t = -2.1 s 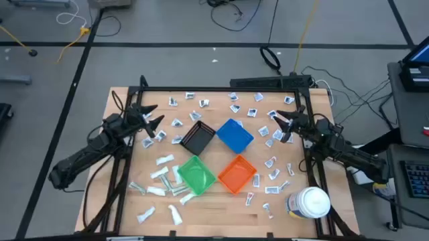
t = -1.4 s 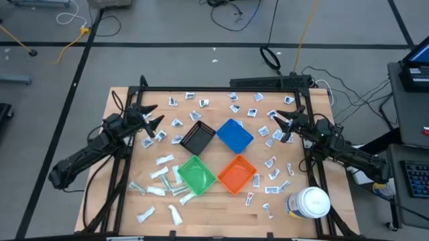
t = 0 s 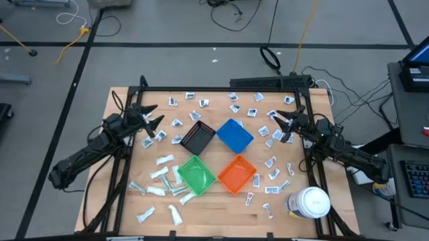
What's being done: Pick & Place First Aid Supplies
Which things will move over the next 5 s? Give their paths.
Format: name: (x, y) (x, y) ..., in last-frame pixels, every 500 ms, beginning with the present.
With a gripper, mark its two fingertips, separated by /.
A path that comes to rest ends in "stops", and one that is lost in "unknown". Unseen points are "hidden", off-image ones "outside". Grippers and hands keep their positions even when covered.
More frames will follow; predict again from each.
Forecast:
robot's right gripper: (274, 117)/(277, 112) (274, 117)/(277, 112) (274, 117)/(277, 112) (279, 111)/(282, 106) (277, 98)/(280, 94) (277, 98)/(281, 95) (273, 106)/(278, 103) (275, 114)/(280, 111) (278, 104)/(286, 101) (277, 97)/(287, 94) (271, 104)/(280, 101)

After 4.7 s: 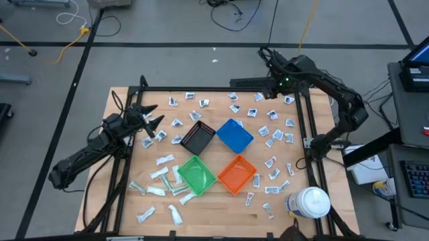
robot's right gripper: (273, 97)/(283, 94) (268, 108)/(278, 106) (265, 114)/(274, 112) (265, 118)/(272, 116) (269, 115)/(270, 115) (273, 103)/(273, 103) (273, 101)/(273, 101) (254, 114)/(254, 114) (242, 129)/(242, 129) (237, 136)/(238, 136) (235, 138)/(239, 133)

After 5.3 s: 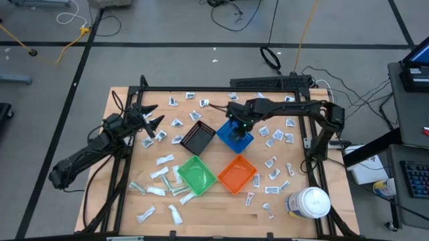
robot's right gripper: (236, 132)/(240, 128) (246, 123)/(250, 119) (260, 106)/(265, 104) (277, 99)/(283, 99) (279, 100)/(285, 99) (283, 99)/(289, 97) (285, 100)/(291, 99) (286, 96)/(291, 96) (286, 96)/(291, 97) (283, 99)/(287, 100) (283, 98)/(288, 100)

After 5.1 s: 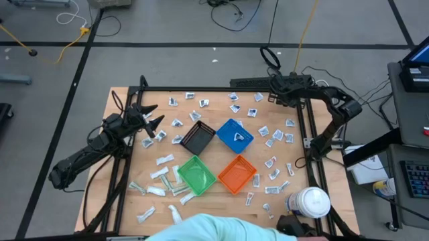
small white sachet with blue print: hidden hidden (293, 100) (284, 104) (276, 108) (276, 108) (276, 108) hidden hidden hidden hidden
robot's right gripper: (283, 99)/(288, 100) (285, 101)/(287, 101) (285, 101)/(285, 101) (281, 98)/(281, 98) (279, 97)/(279, 97) (280, 100)/(281, 100) (277, 104)/(284, 105) (273, 109)/(279, 112) (273, 105)/(278, 109) (274, 108)/(274, 108) (268, 102)/(268, 102)

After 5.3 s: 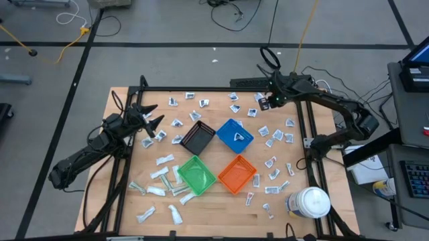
small white sachet with blue print: (269, 96) (263, 96) (247, 120) (237, 135) (235, 138) stops
robot's right gripper: (270, 101)/(270, 101) (267, 102)/(267, 102) (251, 120)/(251, 120) (239, 132)/(239, 132) (238, 134)/(238, 134) (239, 133)/(241, 126) (250, 134)/(252, 128) (268, 125)/(273, 121) (280, 118)/(286, 117) (285, 119)/(292, 119) (285, 120)/(291, 121)

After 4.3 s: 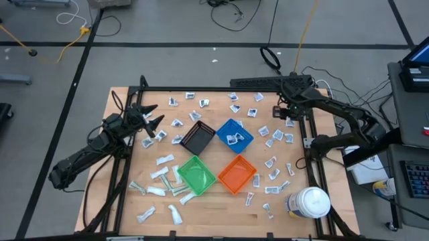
small white sachet with blue print: (290, 123) (290, 123) (289, 123) (287, 121) (286, 114) (286, 110) hidden hidden hidden hidden hidden
robot's right gripper: (284, 117)/(291, 117) (285, 119)/(292, 120) (286, 121)/(289, 121) (284, 120)/(284, 120) (284, 112)/(284, 112) (277, 108)/(277, 108) (258, 117)/(258, 117) (245, 132)/(245, 132) (237, 136)/(237, 136) (236, 139)/(236, 139) (234, 140)/(237, 135)

